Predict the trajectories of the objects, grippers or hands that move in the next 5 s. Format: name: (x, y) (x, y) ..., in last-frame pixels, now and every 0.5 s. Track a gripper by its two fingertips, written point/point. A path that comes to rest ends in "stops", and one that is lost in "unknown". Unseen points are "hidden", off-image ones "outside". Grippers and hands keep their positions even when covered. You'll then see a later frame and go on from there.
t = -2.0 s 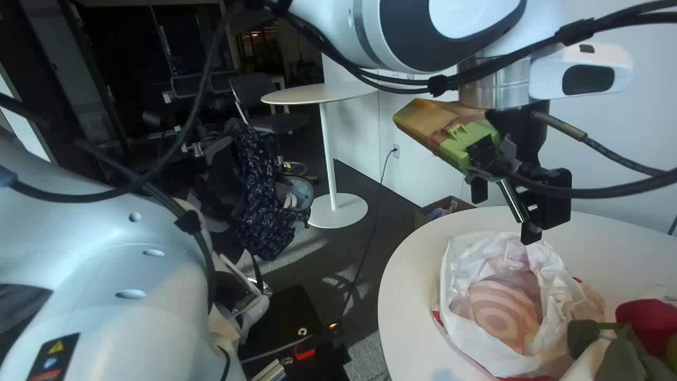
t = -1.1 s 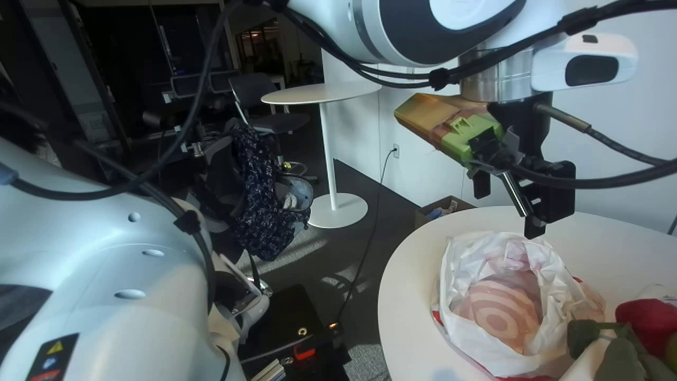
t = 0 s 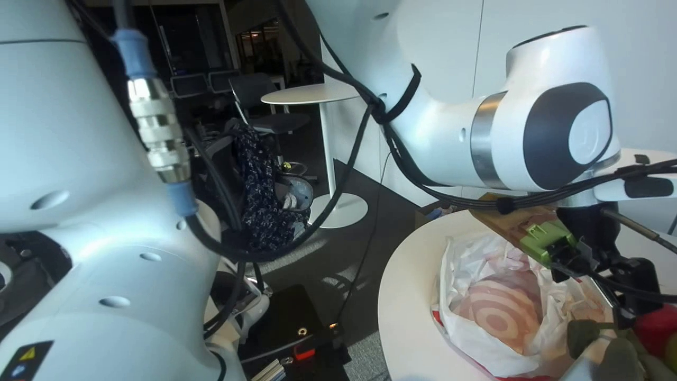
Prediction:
red plush radish with green leaves: (628, 337) (628, 337) (628, 337) (628, 337) (628, 337) (628, 336) (631, 335) (633, 333) (623, 316) (548, 275) (513, 286)
gripper: (625, 324)/(564, 282) (674, 335)/(611, 288) (656, 319)/(602, 277) (648, 316)/(595, 277) (671, 325)/(610, 287) (670, 332)/(613, 297) (662, 329)/(637, 313) outside/(669, 321) (640, 294)/(634, 289) (555, 248)/(551, 245) (515, 260)/(511, 257)

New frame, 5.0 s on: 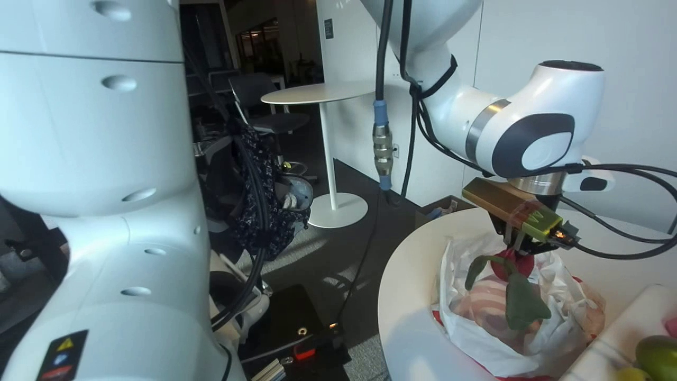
red plush radish with green leaves: (513, 286) (507, 297) (505, 299) stops
green toy pear: (661, 358) (661, 358) (661, 358) (661, 358) (661, 358) (661, 358) (661, 358) (661, 358) (659, 345) (607, 324) (536, 301)
gripper: (515, 260)/(511, 257) (500, 277)/(495, 274) (507, 276)/(494, 270) (548, 277)/(510, 256) (632, 312)/(573, 274) outside/(613, 302) outside/(627, 322) outside/(648, 351) outside/(656, 344) (600, 278)/(561, 260) (504, 260)/(477, 250)

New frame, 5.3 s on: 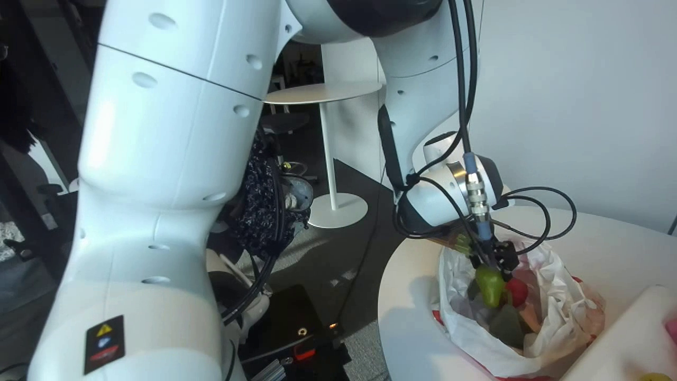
green toy pear: (490, 286) (480, 296) (470, 306) (467, 310) stops
yellow tub with purple lid: (648, 379) (648, 379) (648, 379) (648, 379) (648, 379) (648, 379) (647, 378) (646, 378) (595, 305) (502, 256) (495, 282)
gripper: (506, 277)/(478, 266) (516, 262)/(486, 244) (586, 303)/(552, 271) outside/(608, 332) outside/(645, 371) outside outside outside/(658, 377) (600, 321)/(593, 301) (508, 266)/(499, 253) (507, 293)/(494, 282)

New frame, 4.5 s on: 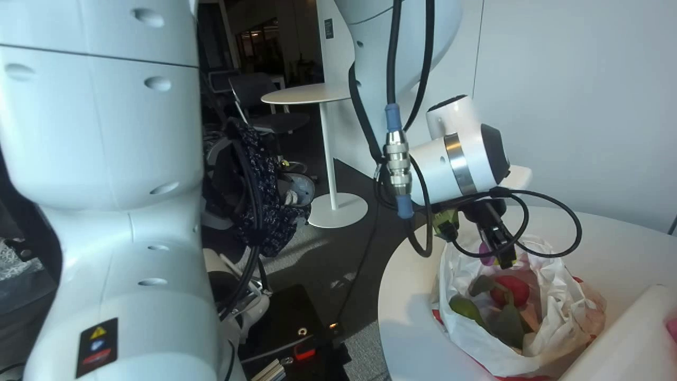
yellow tub with purple lid: (495, 253) (495, 284) (492, 306) (491, 314) stops
yellow tub with orange lid: hidden hidden hidden hidden hidden hidden hidden hidden hidden (514, 256) (501, 267)
gripper: (506, 266)/(497, 254) (508, 294)/(494, 283) (539, 293)/(509, 268) (668, 335)/(623, 292) outside/(667, 329) outside outside outside (655, 364)/(650, 358) (561, 287)/(557, 285) (511, 281)/(502, 277)

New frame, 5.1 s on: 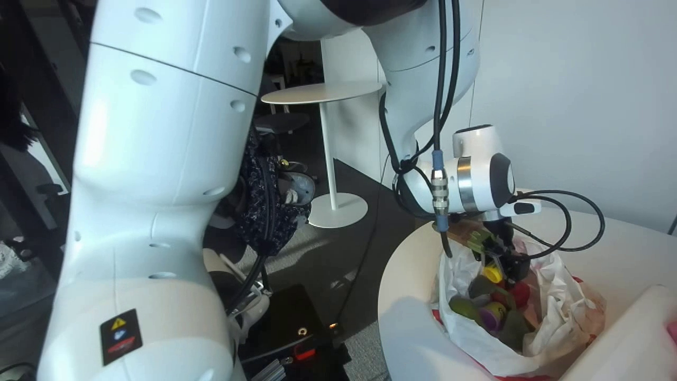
yellow tub with orange lid: (495, 273) (516, 319) (502, 338) stops
brown plush moose: hidden hidden hidden hidden hidden hidden hidden hidden hidden (583, 238) (508, 272)
gripper: (509, 288)/(495, 280) (549, 288)/(516, 265) outside/(645, 278) outside outside outside outside outside outside (559, 211)/(553, 208) (484, 251)/(481, 247)

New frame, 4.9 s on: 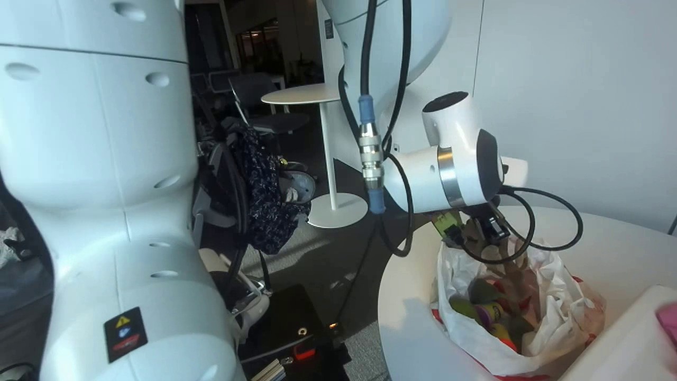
brown plush moose: (510, 269) (499, 290) (515, 298) (513, 302) (510, 308) (503, 305) stops
gripper: (493, 244)/(489, 240) (456, 264)/(454, 259) (528, 271)/(525, 266) (508, 287)/(505, 282) (518, 310)/(509, 297) (540, 276)/(517, 246) outside/(639, 246) outside/(658, 257) outside/(655, 285) outside outside

